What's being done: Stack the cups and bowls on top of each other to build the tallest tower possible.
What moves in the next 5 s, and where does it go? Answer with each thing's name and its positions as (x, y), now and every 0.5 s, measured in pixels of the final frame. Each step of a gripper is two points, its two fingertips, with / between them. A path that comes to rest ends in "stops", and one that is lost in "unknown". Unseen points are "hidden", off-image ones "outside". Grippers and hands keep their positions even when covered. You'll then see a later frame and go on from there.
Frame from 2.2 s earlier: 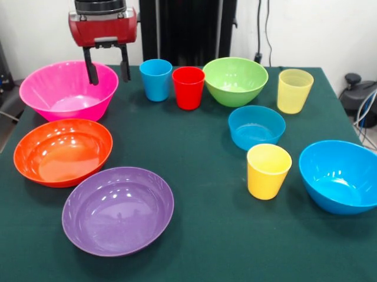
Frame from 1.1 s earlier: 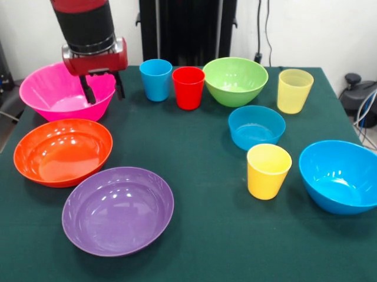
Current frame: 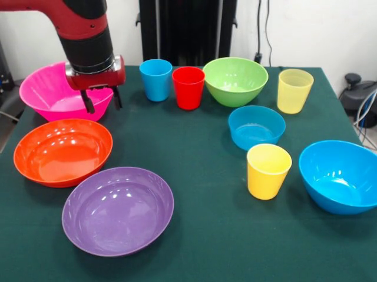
pink bowl: (69, 92) (69, 92) (69, 92) (69, 92) (69, 92) (67, 90) (63, 86) (59, 83) stops
gripper: (117, 109)/(97, 112) (112, 110)/(93, 113) (114, 107)/(93, 109) (116, 105)/(95, 106) (115, 110)/(95, 112) (105, 115)/(86, 115) (90, 108)/(70, 106) (77, 103)/(57, 100) (71, 110)/(50, 107) (61, 104)/(39, 100) (52, 99)/(29, 94)

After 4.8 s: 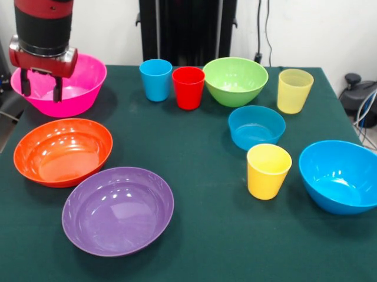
gripper: (56, 101)/(33, 97) (48, 98)/(26, 93) (51, 99)/(29, 95) (52, 99)/(30, 94) (48, 94)/(27, 89) (50, 94)/(28, 90) (51, 94)/(29, 90) (51, 94)/(30, 90) (51, 94)/(30, 90) (55, 95)/(33, 91) (64, 97)/(42, 93)

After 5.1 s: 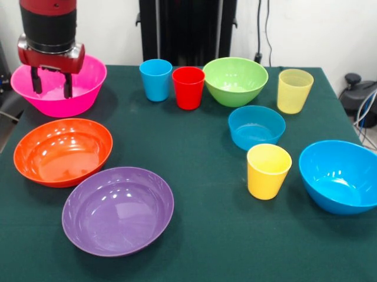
gripper: (66, 97)/(45, 94) (90, 95)/(69, 93) (107, 93)/(87, 91) (99, 96)/(80, 94) (83, 101)/(63, 98) (77, 101)/(57, 98) (88, 102)/(68, 100) (102, 104)/(82, 102) (98, 100)/(77, 98) (86, 96)/(66, 93) (77, 91)/(58, 87)

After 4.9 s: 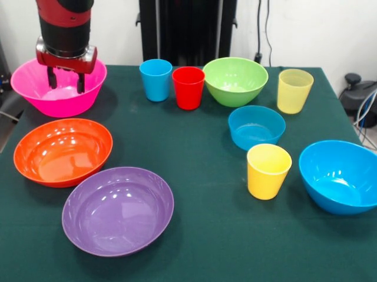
gripper: (80, 93)/(60, 89) (72, 87)/(53, 82) (67, 80)/(48, 75) (70, 79)/(51, 74) (69, 84)/(52, 79) (77, 89)/(61, 85) (83, 92)/(67, 88) (86, 93)/(69, 90) (86, 93)/(70, 90) (88, 94)/(72, 91) (82, 92)/(66, 89)

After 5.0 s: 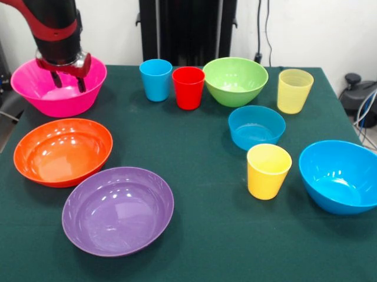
gripper: (82, 92)/(65, 88) (69, 87)/(51, 82) (68, 86)/(51, 82) (69, 87)/(51, 82) (70, 88)/(53, 83) (76, 91)/(58, 87) (83, 94)/(64, 90) (99, 96)/(80, 93) (119, 106)/(99, 104) (119, 110)/(100, 106) (104, 93)/(85, 88)

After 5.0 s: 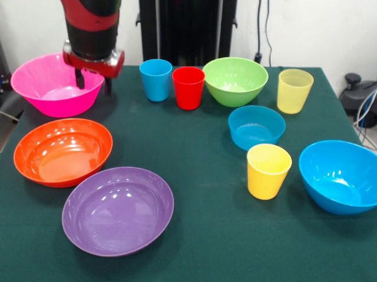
gripper: (104, 93)/(85, 88) (93, 78)/(73, 71) (97, 83)/(78, 77) (98, 90)/(81, 85) (103, 97)/(87, 92) (98, 105)/(81, 99) (85, 106)/(67, 99) (85, 99)/(67, 93) (77, 95)/(59, 88) (69, 94)/(51, 87) (65, 95)/(48, 88)

